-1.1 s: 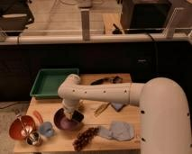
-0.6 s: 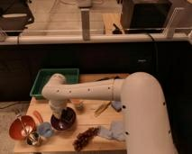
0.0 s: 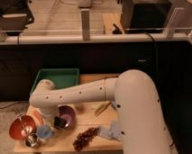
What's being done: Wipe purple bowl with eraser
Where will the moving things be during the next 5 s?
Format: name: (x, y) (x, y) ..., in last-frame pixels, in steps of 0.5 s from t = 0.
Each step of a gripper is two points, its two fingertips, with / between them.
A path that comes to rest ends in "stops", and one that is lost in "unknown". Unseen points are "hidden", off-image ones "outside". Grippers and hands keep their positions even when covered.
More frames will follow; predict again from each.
eraser: (54, 124) (61, 123) (64, 123) stops
robot's right gripper: (53, 123)/(52, 124) (61, 123)/(61, 124) (66, 118)/(65, 119) stops

